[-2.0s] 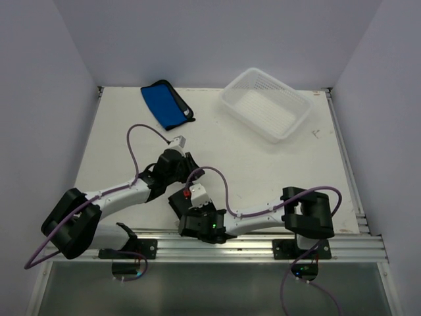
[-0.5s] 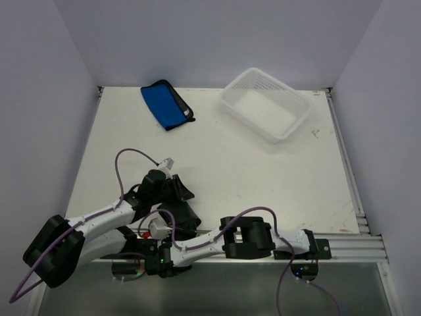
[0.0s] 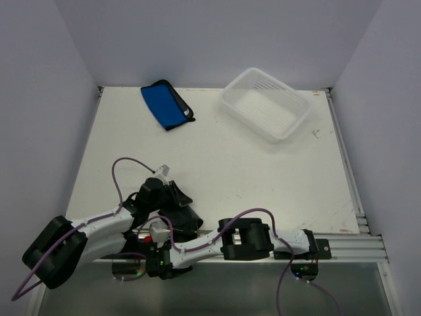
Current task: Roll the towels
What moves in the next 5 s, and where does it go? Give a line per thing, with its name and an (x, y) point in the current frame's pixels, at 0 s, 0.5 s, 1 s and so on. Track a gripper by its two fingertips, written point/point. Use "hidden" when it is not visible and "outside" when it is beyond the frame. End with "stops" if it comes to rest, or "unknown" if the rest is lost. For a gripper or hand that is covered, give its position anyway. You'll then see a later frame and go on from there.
dark grey towel: (181, 219) (181, 220) (182, 220) (182, 220) (182, 220) (182, 218) (184, 213) (186, 208) (186, 203) stops
robot's left gripper: (189, 201)/(191, 200) (190, 201)/(192, 200) (191, 200)/(193, 199) (191, 199)/(193, 198) (191, 199)/(193, 198) (191, 199)/(193, 198) (191, 199)/(193, 198) (196, 169)/(201, 168) (198, 162)/(204, 161) (199, 164)/(204, 164) (195, 181)/(201, 180)
robot's right gripper: (194, 219)/(194, 218) (195, 221)/(199, 214) (204, 224)/(212, 216) (204, 221)/(212, 215) (194, 217)/(203, 214) (197, 218)/(205, 215) (198, 219)/(200, 218) (205, 207)/(208, 206) (202, 199)/(205, 198) (200, 201)/(202, 200) (199, 204)/(200, 202)

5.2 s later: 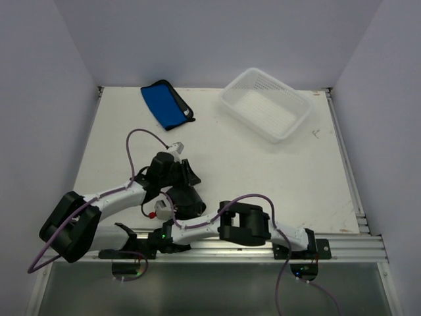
dark grey towel: (185, 202) (187, 206) (190, 209) (191, 211) (192, 212) (193, 212) (193, 212) (191, 212) (193, 206) (194, 203) (198, 200)
robot's left gripper: (195, 181)/(200, 180) (191, 190)/(196, 189) (192, 192)/(196, 192) (191, 193)/(196, 192) (191, 193)/(196, 192) (191, 193)/(196, 192) (192, 193)/(196, 192) (191, 193)/(196, 192) (192, 164)/(199, 162) (184, 178)/(196, 177) (176, 181)/(189, 181)
robot's right gripper: (199, 204)/(199, 202) (200, 205)/(201, 203) (206, 208)/(209, 199) (198, 210)/(208, 201) (206, 215)/(218, 207) (210, 208)/(222, 202) (208, 206)/(216, 202) (209, 206)/(209, 206) (212, 202)/(212, 202) (212, 197)/(212, 197) (219, 193)/(219, 193)

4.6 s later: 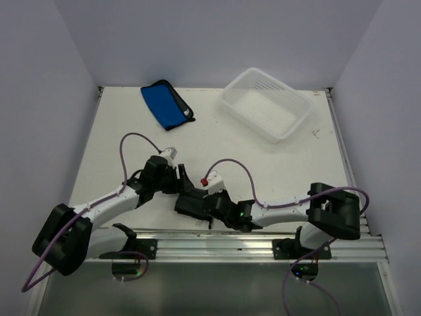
dark grey towel: (194, 204) (200, 198) (198, 196) (196, 197) (194, 198) (190, 199) (185, 202) (183, 204) (181, 207) (181, 208) (183, 210)
robot's left gripper: (180, 186)/(193, 186) (177, 176)/(189, 176) (188, 181)/(197, 180) (192, 192)/(198, 191) (190, 189)/(196, 187) (187, 187)/(194, 186) (184, 180)/(191, 179) (182, 183)/(189, 182) (184, 180)/(192, 181) (188, 194)/(194, 194) (187, 195)/(193, 194)
robot's right gripper: (213, 196)/(213, 196) (220, 194)/(220, 194) (217, 198)/(217, 198) (215, 200)/(215, 200) (209, 206)/(209, 206) (195, 210)/(195, 210) (194, 213)/(194, 213) (192, 217)/(192, 217) (190, 220)/(190, 220) (190, 222)/(190, 221) (193, 226)/(193, 216)

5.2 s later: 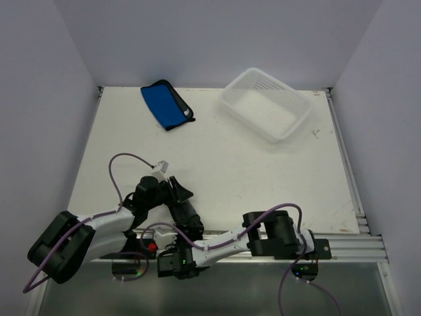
dark grey towel: (184, 211) (184, 212) (183, 213) (182, 213) (181, 213) (180, 210) (185, 201) (186, 196) (187, 199) (190, 202) (192, 205)
robot's left gripper: (186, 194)/(192, 193) (186, 194)/(192, 193) (185, 194)/(191, 193) (184, 194)/(190, 193) (184, 194)/(190, 193) (181, 187)/(189, 186) (183, 179)/(192, 178) (186, 174)/(194, 173) (188, 181)/(196, 180) (186, 188)/(194, 187) (186, 190)/(194, 189)
robot's right gripper: (193, 229)/(196, 217) (196, 229)/(206, 216) (198, 215)/(210, 208) (190, 214)/(201, 211) (190, 217)/(193, 217) (190, 221)/(191, 221) (193, 210)/(195, 209) (197, 208)/(198, 208) (195, 207)/(195, 206) (199, 208)/(199, 207) (199, 212)/(199, 211)

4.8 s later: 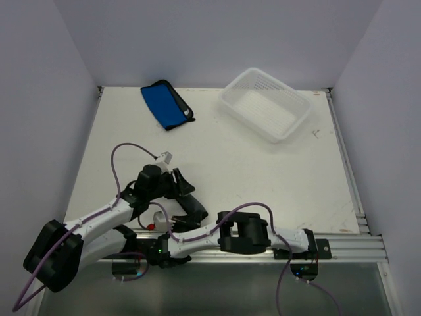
robot's right gripper: (199, 211)/(199, 210) (200, 212)/(201, 211) (203, 215)/(207, 208) (194, 217)/(204, 209) (205, 210)/(216, 203) (203, 212)/(212, 206) (203, 214)/(205, 212) (191, 218)/(193, 216) (192, 222)/(194, 218) (192, 230)/(199, 220) (198, 208)/(209, 203)

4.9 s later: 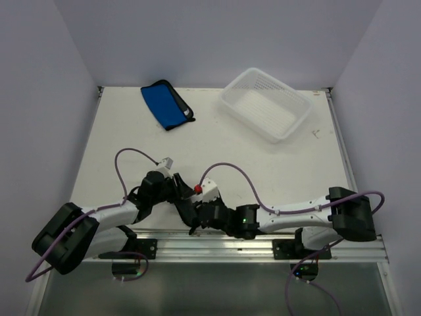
dark grey towel: (187, 211) (188, 211) (188, 211) (186, 210) (188, 204) (186, 204) (186, 204) (188, 203) (187, 201) (190, 196) (204, 180)
robot's left gripper: (188, 193)/(194, 191) (188, 193)/(194, 191) (187, 193)/(194, 192) (187, 194)/(194, 192) (185, 183)/(193, 181) (181, 185)/(189, 183) (180, 192)/(188, 190) (180, 195)/(188, 193) (175, 180)/(183, 177) (169, 164)/(178, 162) (169, 152)/(179, 150)
robot's right gripper: (197, 214)/(207, 207) (191, 209)/(202, 207) (186, 213)/(195, 211) (186, 215)/(189, 214) (193, 215)/(195, 213) (194, 215)/(198, 212) (192, 219)/(198, 212) (191, 219)/(198, 213) (192, 214)/(194, 212) (193, 207)/(196, 205) (207, 188)/(210, 186)

